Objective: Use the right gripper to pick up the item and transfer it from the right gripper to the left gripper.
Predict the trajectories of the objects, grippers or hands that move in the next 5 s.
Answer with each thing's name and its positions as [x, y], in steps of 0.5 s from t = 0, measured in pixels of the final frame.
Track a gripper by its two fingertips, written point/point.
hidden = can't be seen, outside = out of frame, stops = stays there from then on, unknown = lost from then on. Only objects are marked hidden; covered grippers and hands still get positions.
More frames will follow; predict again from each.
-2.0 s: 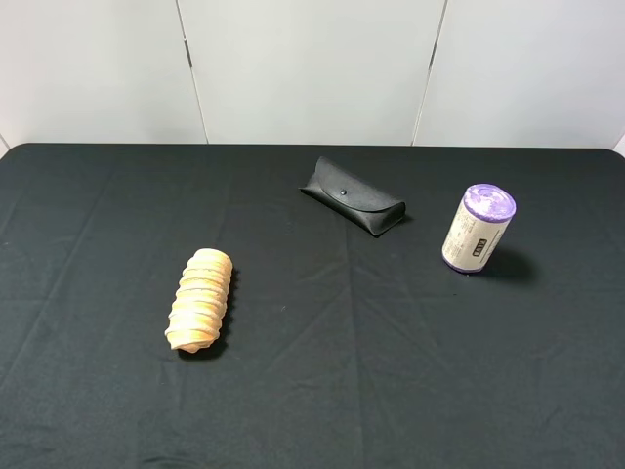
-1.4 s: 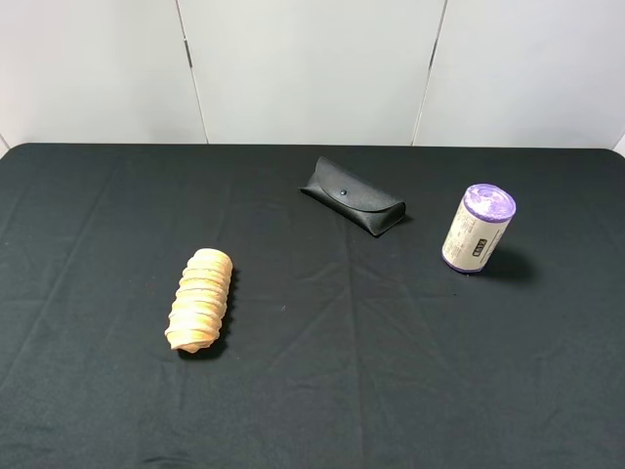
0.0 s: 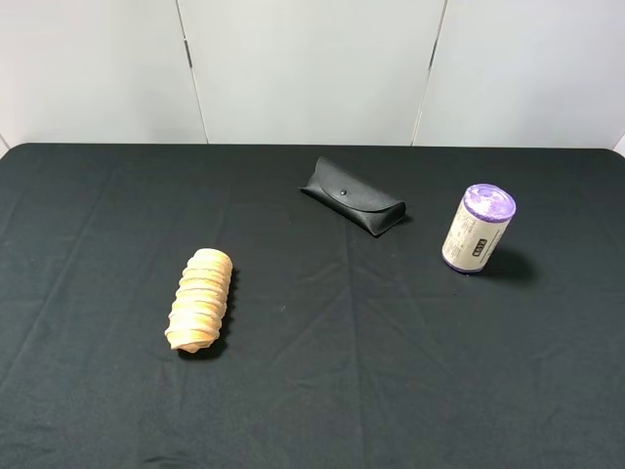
right gripper: outside outside [584, 163]/[618, 150] [525, 197]/[591, 183] [480, 207]/[552, 197] [459, 203]/[526, 193] [456, 216]/[520, 203] [455, 227]/[515, 214] [458, 229]/[510, 215] [462, 230]/[505, 217] [460, 219]/[502, 207]

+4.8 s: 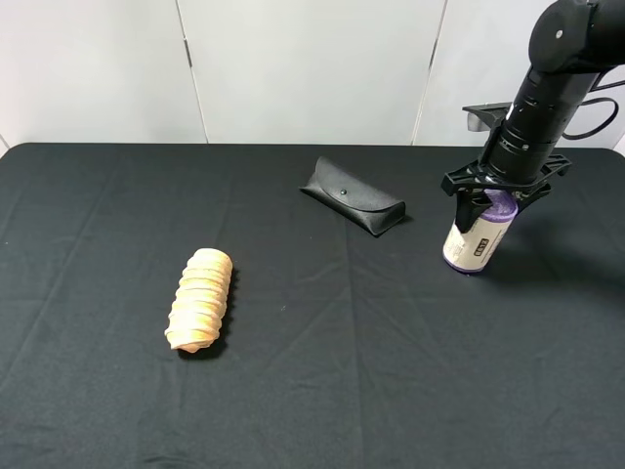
purple bag roll with white label: [479, 229] [471, 196] [439, 180] [372, 186] [336, 169] [309, 145] [303, 140] [301, 138] [294, 134] [287, 144] [267, 136]
left gripper: outside outside outside outside outside outside outside outside [170, 232]/[113, 147] [216, 186]/[159, 110] [234, 200]/[185, 119]
right gripper: [463, 231]/[504, 218] [454, 196]/[497, 185] [421, 181]/[465, 170] [357, 188]/[401, 172] [324, 169]/[370, 153] [301, 143]/[349, 128] [295, 138]/[344, 123] [293, 136]/[342, 122] [285, 131]/[335, 117] [279, 138]/[327, 125] [259, 126]/[308, 118]

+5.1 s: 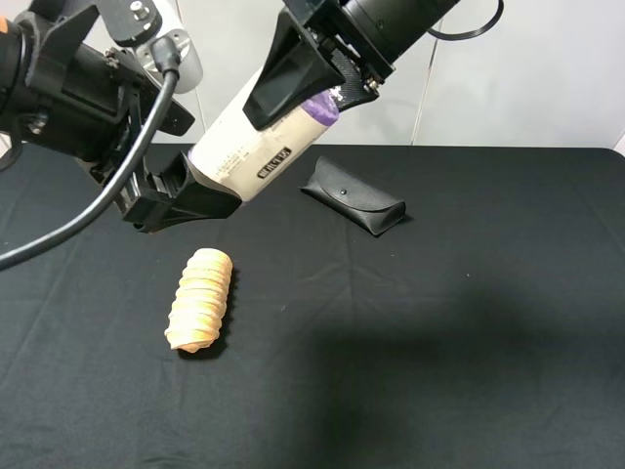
purple bag roll with white label: [262, 134] [246, 121] [243, 118] [241, 113] [237, 107] stops
left gripper: [238, 203]/[191, 121] [242, 190]/[193, 108] [254, 196]/[207, 112] [253, 189]/[211, 112] [245, 180]/[216, 110] stops
right gripper: [254, 123]/[303, 116] [235, 109]/[288, 108] [233, 107]/[286, 106] [231, 102]/[285, 103] [227, 99]/[291, 108] [240, 102]/[305, 112] [294, 85]/[360, 88] [364, 54]/[436, 48] outside outside outside

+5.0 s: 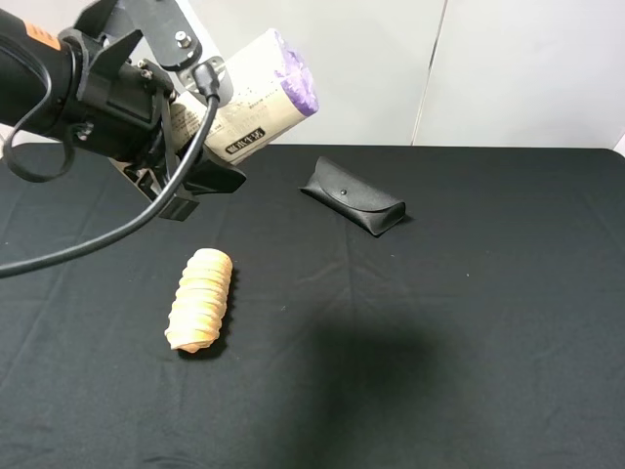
purple bag roll with white label: [236, 106] [236, 106] [236, 106] [233, 90] [164, 69] [130, 86] [141, 139] [159, 179] [159, 183] [154, 213] [146, 223]
left gripper: [243, 178]/[217, 109] [243, 178]/[217, 109] [243, 178]/[217, 109] [241, 169]/[214, 102] [166, 141]/[135, 86] [131, 148]/[99, 104] [140, 185]/[111, 154] [156, 216]/[130, 190] [158, 217]/[126, 190] [168, 220]/[110, 195] [168, 218]/[105, 191]

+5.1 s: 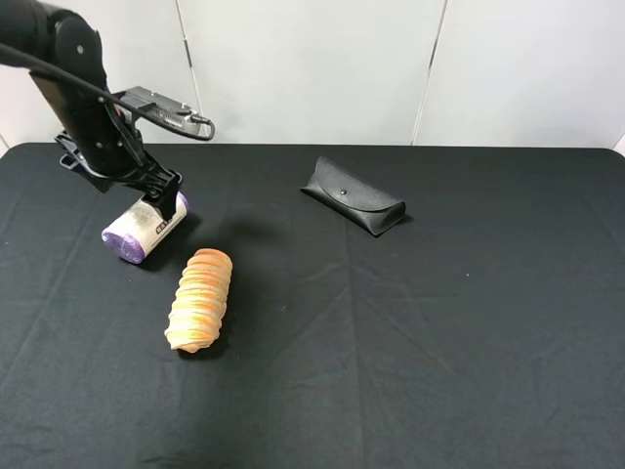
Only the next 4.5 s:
left gripper: [168, 218]/[104, 191] [136, 158]/[60, 127] [73, 119]/[7, 87] [23, 190]/[0, 159] outside outside outside outside outside outside

